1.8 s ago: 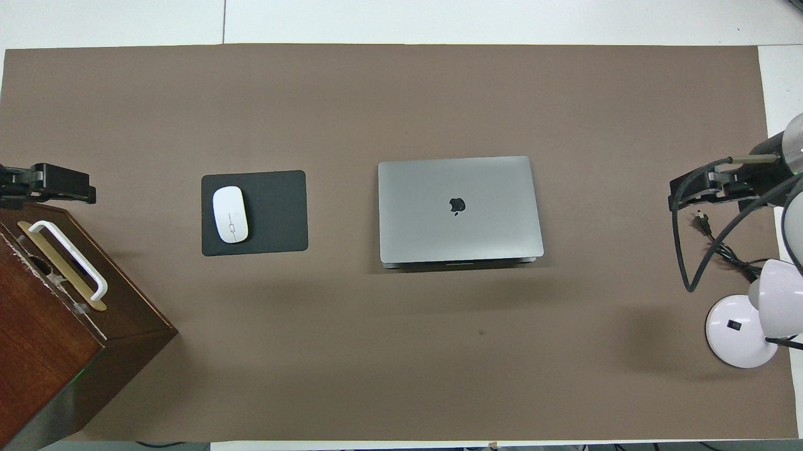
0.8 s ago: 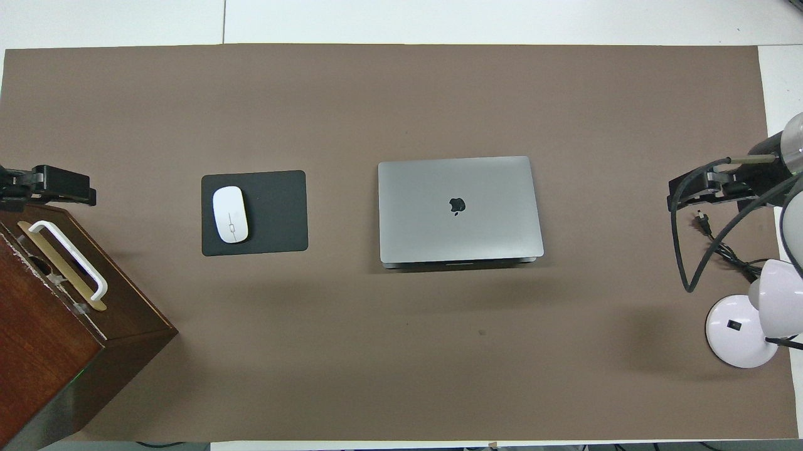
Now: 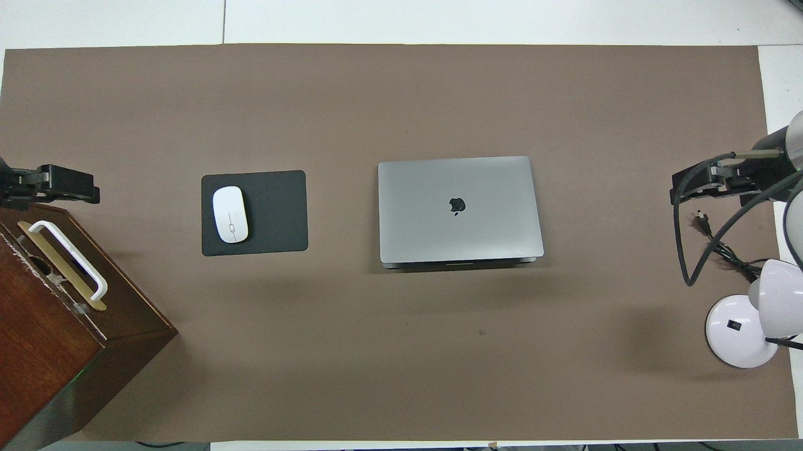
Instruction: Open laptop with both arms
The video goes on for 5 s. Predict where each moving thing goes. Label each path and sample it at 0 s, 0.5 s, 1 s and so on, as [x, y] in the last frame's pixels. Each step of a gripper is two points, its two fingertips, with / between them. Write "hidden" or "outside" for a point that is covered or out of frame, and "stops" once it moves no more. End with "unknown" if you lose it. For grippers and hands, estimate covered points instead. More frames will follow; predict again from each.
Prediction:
robot's left gripper: [100, 208]/[35, 216] [105, 208]/[47, 216] [91, 213]/[89, 213] [92, 196]/[91, 196] [129, 180]/[129, 180] [199, 193]/[198, 193] [264, 217]/[263, 217] [304, 237]/[304, 237] [324, 263]/[323, 262] [350, 283]/[350, 283] [369, 290]/[369, 290]
robot's right gripper: [742, 199]/[676, 197] [738, 201]/[672, 201] [722, 192]/[660, 200] [665, 192]/[607, 211] [612, 200]/[563, 231] [572, 220]/[532, 259] [540, 223]/[508, 263] [529, 233]/[500, 273] [513, 242]/[488, 283] [503, 238]/[481, 277] [503, 238]/[482, 277]

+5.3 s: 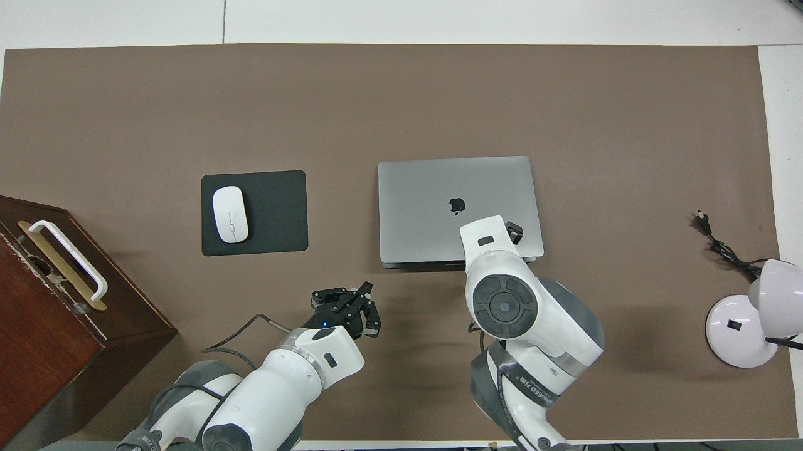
robot's left gripper: [372, 288]/[371, 288] [379, 289]/[378, 289] [387, 277]/[387, 277] [385, 266]/[385, 265] [384, 260]/[384, 260] stops
robot's right gripper: [505, 235]/[485, 275] [504, 235]/[484, 275] [504, 235]/[484, 275] [504, 235]/[484, 275] [504, 234]/[484, 274] [504, 234]/[484, 274] [504, 233]/[484, 273] [503, 230]/[482, 271] [505, 219]/[483, 259] [504, 217]/[484, 258] [507, 213]/[486, 254]

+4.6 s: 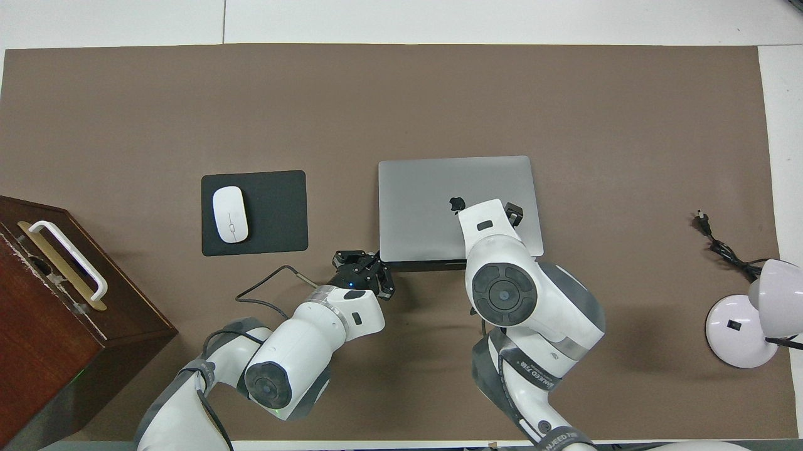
silver laptop: [459, 212] [460, 210] [460, 210] [460, 210] [460, 209] [459, 207] [460, 199] stops
robot's right gripper: [505, 217]/[484, 257] [507, 211]/[486, 253] [508, 209]/[487, 251] [524, 169]/[500, 213] [533, 142]/[507, 187] [561, 107]/[529, 154] [583, 90]/[549, 135] [589, 77]/[552, 121] [591, 88]/[551, 128] [625, 108]/[579, 147] [672, 161]/[613, 178]

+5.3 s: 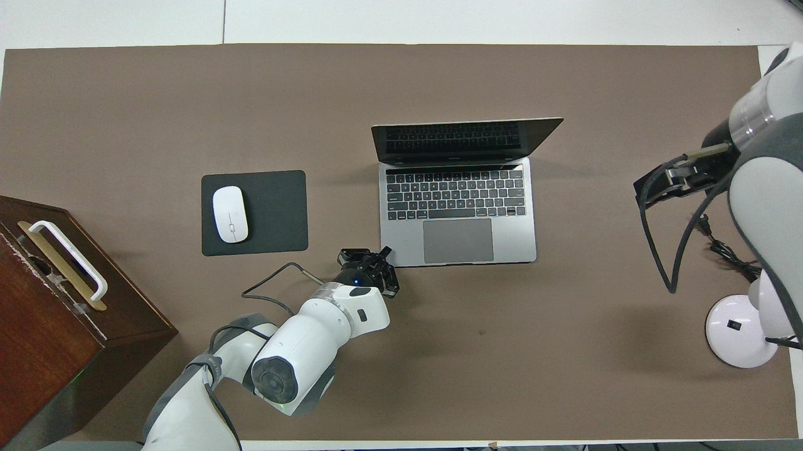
robot's left gripper: [389, 253]/[389, 253] [389, 252]/[389, 252] [390, 251]/[390, 251] [390, 251]/[390, 251] [391, 250]/[390, 249] [383, 256]/[383, 256] [340, 266]/[339, 266] [282, 268]/[282, 268] [230, 268]/[198, 262] [195, 263]/[137, 258] [146, 250]/[85, 252]
robot's right gripper: [706, 190]/[643, 202] [710, 209]/[646, 221] [718, 211]/[653, 221] [715, 209]/[652, 219] [724, 204]/[660, 212] stops

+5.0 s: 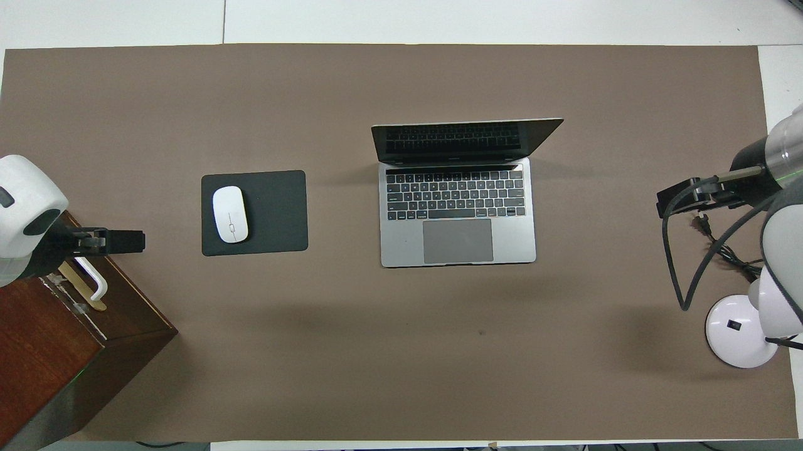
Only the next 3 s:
robot's left gripper: [147, 250]/[86, 252] [135, 234]/[73, 237] [94, 206]/[26, 212] [93, 209]/[28, 216] [101, 211]/[36, 217] [83, 217]/[18, 226] [81, 216]/[16, 225]

